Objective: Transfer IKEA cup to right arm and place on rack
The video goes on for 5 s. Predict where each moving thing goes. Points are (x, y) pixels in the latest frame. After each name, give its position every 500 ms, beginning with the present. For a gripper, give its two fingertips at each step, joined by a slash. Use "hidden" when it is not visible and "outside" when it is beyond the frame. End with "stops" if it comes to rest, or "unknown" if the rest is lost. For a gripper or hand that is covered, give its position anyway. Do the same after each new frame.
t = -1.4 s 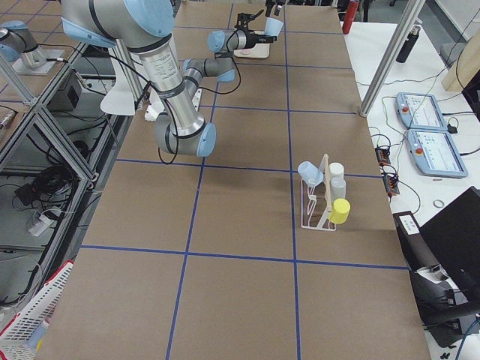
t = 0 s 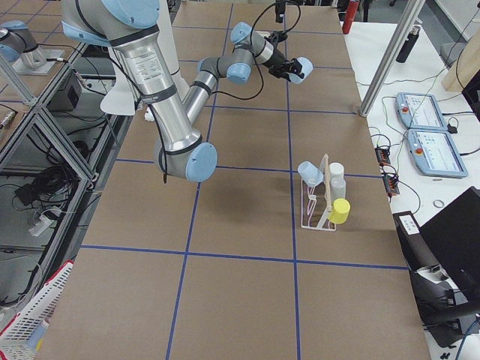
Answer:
light blue cup: (301, 70) (310, 92) (315, 123) (318, 149) (318, 160) (317, 169) (317, 169) (315, 173) (313, 177) stops
robot's right gripper: (291, 76)/(302, 74) (303, 106)/(316, 100) (309, 133)/(324, 123) (313, 154)/(328, 143) (318, 166)/(330, 157) (315, 170)/(327, 162) (314, 170)/(326, 161) (313, 174)/(325, 165) (311, 177)/(323, 170) stops

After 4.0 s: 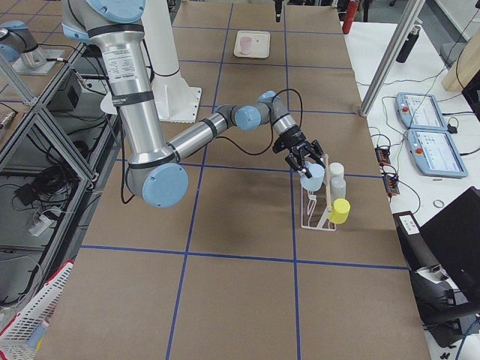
light blue cup: (313, 177) (312, 177) (311, 179) (309, 185) stops
robot's left gripper: (278, 20)/(278, 22) (278, 20)/(278, 23) (278, 21)/(278, 23) (278, 21)/(278, 23) (277, 20)/(278, 22) (277, 18)/(275, 22) (273, 16)/(270, 22) (263, 22)/(260, 28) (252, 28)/(248, 34) (248, 33)/(245, 38) (247, 36)/(245, 40)
robot's right gripper: (311, 177)/(323, 170) (310, 178)/(322, 170) (310, 178)/(322, 170) (310, 176)/(322, 167) (308, 160)/(324, 148) (296, 141)/(316, 129) (287, 123)/(305, 120) (276, 107)/(289, 113) (265, 103)/(277, 111) stops

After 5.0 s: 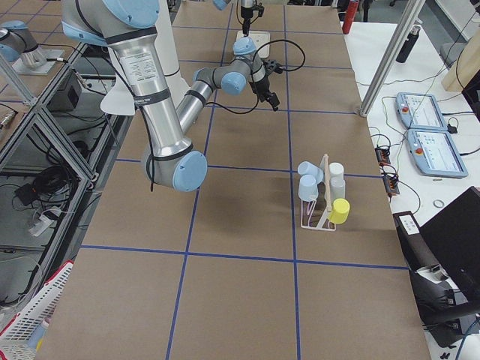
pink cup: hidden hidden (252, 39) (257, 35) (266, 28) (269, 25) (267, 24) (264, 23) (265, 26) (265, 29) (265, 32)
robot's left gripper: (247, 35)/(245, 40) (247, 38)/(247, 39) (249, 35)/(249, 35) (261, 23)/(261, 23) (267, 21)/(268, 21) (269, 15)/(269, 15) (266, 13)/(266, 13) (263, 16)/(263, 16) (262, 21)/(262, 21) (263, 23)/(263, 23) (263, 27)/(263, 27)
robot's right gripper: (263, 102)/(276, 110) (263, 101)/(276, 109) (263, 99)/(275, 107) (263, 89)/(276, 97) (270, 75)/(284, 82) (273, 63)/(286, 69) (267, 52)/(281, 56) (262, 48)/(274, 52) (259, 44)/(272, 48) (258, 43)/(271, 46) (258, 41)/(271, 43)

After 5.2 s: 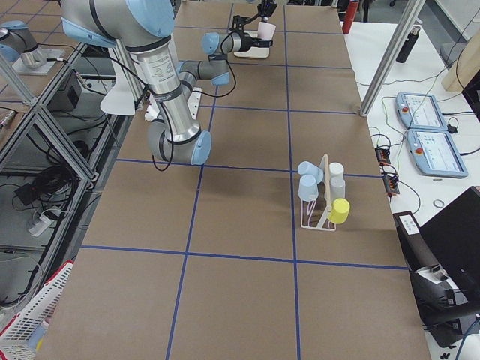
pink cup: (265, 33) (265, 33) (266, 34) (275, 42) (284, 51) (293, 59) (296, 93) (299, 126) (303, 152) (307, 171) (311, 190)
robot's left gripper: (263, 27)/(263, 27) (263, 28)/(263, 28) (261, 28)/(265, 27) (263, 22)/(271, 20) (271, 22)/(277, 20) (277, 26)/(279, 28) (278, 24)/(277, 28) (278, 22)/(276, 27) stops
robot's right gripper: (259, 40)/(272, 43) (262, 41)/(272, 43) (263, 41)/(271, 43) (265, 43)/(274, 44) (276, 53)/(284, 53) (288, 71)/(298, 69) (292, 97)/(304, 92) (296, 134)/(310, 125) (300, 166)/(315, 156) (308, 189)/(323, 178) (312, 198)/(326, 188)

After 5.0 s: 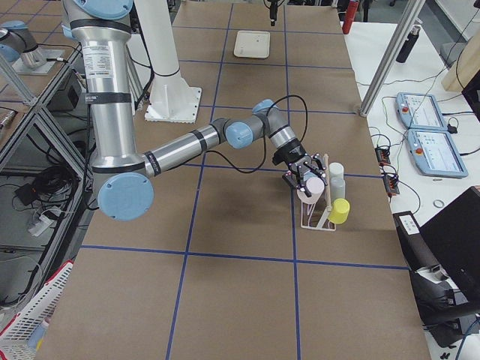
pink cup: (311, 190) (313, 191) (315, 193) (315, 194) (315, 196) (312, 200) (309, 204) stops
robot's left gripper: (275, 21)/(273, 26) (275, 22)/(273, 27) (275, 22)/(273, 27) (274, 22)/(273, 27) (275, 23)/(273, 27) (275, 23)/(273, 28) (275, 22)/(273, 27) (275, 22)/(273, 26) (275, 21)/(273, 25) (280, 10)/(277, 16) outside/(278, 3)
robot's right gripper: (312, 198)/(326, 188) (314, 198)/(328, 189) (319, 199)/(332, 190) (318, 200)/(331, 190) (316, 202)/(329, 193) (316, 202)/(329, 193) (312, 199)/(330, 186) (315, 187)/(333, 173) (308, 179)/(331, 168) (300, 156)/(320, 160) (302, 134)/(314, 148)

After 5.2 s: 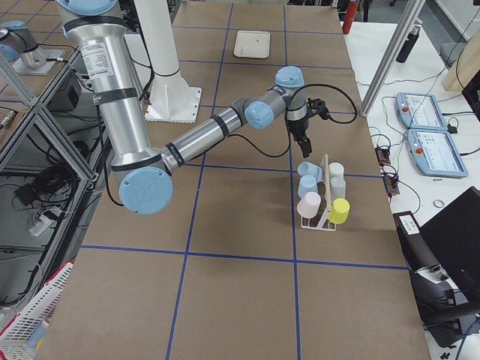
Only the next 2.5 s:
robot's right gripper: (298, 139)/(307, 154) (293, 163)/(300, 182) (271, 202)/(276, 225) (250, 220)/(251, 245) (247, 221)/(247, 246) (247, 220)/(247, 246)

